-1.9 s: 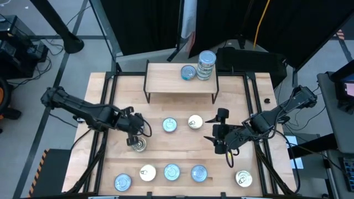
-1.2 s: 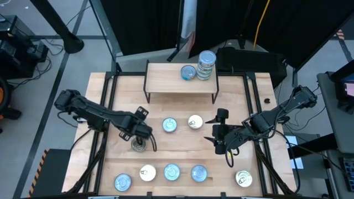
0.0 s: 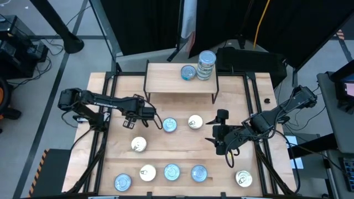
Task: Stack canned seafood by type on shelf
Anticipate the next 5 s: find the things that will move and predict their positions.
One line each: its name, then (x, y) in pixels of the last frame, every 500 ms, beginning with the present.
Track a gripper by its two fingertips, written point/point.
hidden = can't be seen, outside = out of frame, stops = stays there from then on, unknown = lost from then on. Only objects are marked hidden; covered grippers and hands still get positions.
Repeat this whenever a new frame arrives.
blue-label tuna can: hidden hidden hidden (177, 87) (178, 58) (188, 65) (181, 56) (178, 66) (178, 66) (178, 68) (177, 69)
robot's left gripper: (135, 107)/(132, 114) (136, 109)/(134, 115) (141, 113)/(140, 118) (174, 77)/(176, 83) (178, 58)/(180, 59) (183, 65)/(185, 66) (178, 59)/(180, 59) (180, 59)/(182, 59) (182, 62)/(183, 62) (182, 65)/(183, 65) (182, 65)/(182, 65)
robot's right gripper: (205, 138)/(206, 124) (206, 137)/(206, 124) (206, 137)/(207, 124) (205, 116)/(210, 104) (207, 112)/(213, 101) (210, 111)/(215, 100) (200, 99)/(200, 90) (193, 81)/(189, 75) (183, 82)/(182, 75) (180, 79)/(177, 75) (177, 78)/(176, 76)

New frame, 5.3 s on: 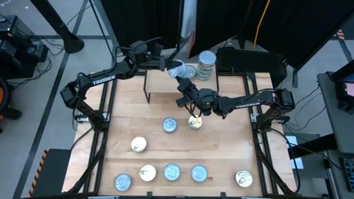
blue-label tuna can: (176, 69) (176, 71) (176, 73) (176, 75) (179, 74) (187, 68) (188, 66) (187, 67) stops
robot's left gripper: (182, 66)/(182, 66) (181, 67)/(181, 66) (182, 72)/(181, 72) (182, 71)/(181, 71) (173, 50)/(173, 53) (158, 71)/(159, 83) (157, 89)/(161, 101) (155, 94)/(160, 105) (155, 97)/(160, 108) stops
robot's right gripper: (177, 77)/(177, 76) (183, 80)/(180, 76) (182, 77)/(179, 74) (180, 78)/(179, 77) (182, 78)/(181, 77) (190, 71)/(190, 67) stops

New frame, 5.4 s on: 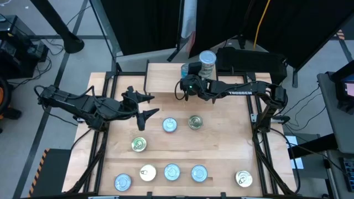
robot's left gripper: (155, 97)/(160, 109) (156, 99)/(160, 111) (157, 102)/(160, 114) (157, 103)/(160, 115) (159, 104)/(162, 116) (159, 108)/(162, 120) (163, 128)/(164, 141) (166, 167)/(164, 177) (165, 173)/(165, 173) (164, 171)/(164, 172) (161, 166)/(161, 166)
robot's right gripper: (189, 74)/(189, 68) (188, 77)/(189, 68) (189, 79)/(190, 70) (189, 79)/(190, 69) (190, 76)/(192, 67) (188, 79)/(190, 69) (209, 130)/(210, 119) (193, 158)/(193, 149) (191, 162)/(190, 153) (188, 166)/(188, 157) (185, 179)/(181, 172)

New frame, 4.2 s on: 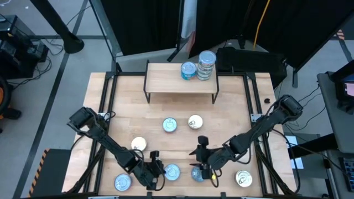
blue-label tuna can: (172, 172) (169, 170) (166, 165) (165, 162) (165, 161) (166, 161) (166, 161) (173, 134) (186, 87) (188, 71) (186, 65)
robot's left gripper: (165, 173)/(165, 173) (163, 169)/(163, 169) (162, 164)/(162, 164) (158, 154)/(158, 154) (150, 151)/(150, 151) (150, 149)/(150, 149) (152, 150)/(153, 152) (152, 139)/(157, 148) (154, 117)/(161, 125) (146, 94)/(155, 101) (142, 90)/(151, 97)
robot's right gripper: (190, 164)/(189, 155) (186, 172)/(185, 163) (182, 180)/(178, 171) (177, 171)/(173, 161) (173, 166)/(163, 157) (170, 165)/(160, 157) (169, 163)/(164, 159) (176, 143)/(173, 138) (189, 84)/(191, 79) (190, 72)/(192, 67) (187, 66)/(187, 62)

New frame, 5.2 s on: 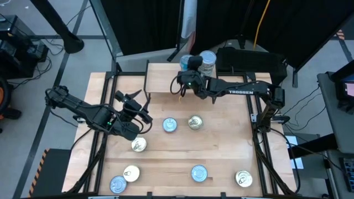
robot's left gripper: (142, 90)/(151, 97) (143, 90)/(151, 98) (143, 91)/(152, 99) (145, 93)/(153, 101) (146, 94)/(153, 102) (146, 94)/(154, 102) (147, 95)/(154, 104) (148, 96)/(155, 105) (148, 97)/(155, 106) (155, 114)/(158, 124) (160, 127)/(160, 128)
robot's right gripper: (188, 65)/(189, 61) (187, 69)/(187, 64) (188, 68)/(188, 64) (188, 69)/(188, 63) (189, 69)/(189, 61) (190, 70)/(191, 61) (188, 74)/(190, 65) (189, 74)/(190, 65) (188, 75)/(190, 66) (201, 120)/(202, 109) (198, 158)/(197, 148)

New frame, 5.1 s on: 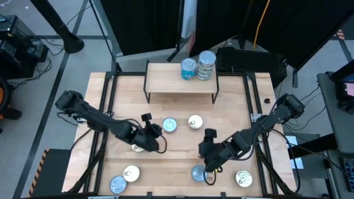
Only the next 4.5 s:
red-label seafood can: (169, 125) (169, 125) (169, 125) (169, 124) (166, 120) (165, 118) (164, 117) (165, 121) (170, 119) (175, 104)
robot's left gripper: (162, 128)/(162, 129) (164, 124)/(164, 124) (162, 124)/(162, 124) (161, 124)/(161, 124) (158, 125)/(158, 125) (157, 125)/(157, 125) (155, 125)/(155, 125) (155, 127)/(155, 128) (154, 120)/(156, 130) (158, 122)/(161, 123)
robot's right gripper: (198, 156)/(198, 146) (187, 144)/(186, 135) (181, 136)/(181, 132) (178, 133)/(178, 131) (175, 137)/(173, 130) (170, 123)/(172, 114) (165, 121)/(167, 113) (164, 122)/(164, 118) (169, 123)/(170, 118) (180, 102)/(180, 97)

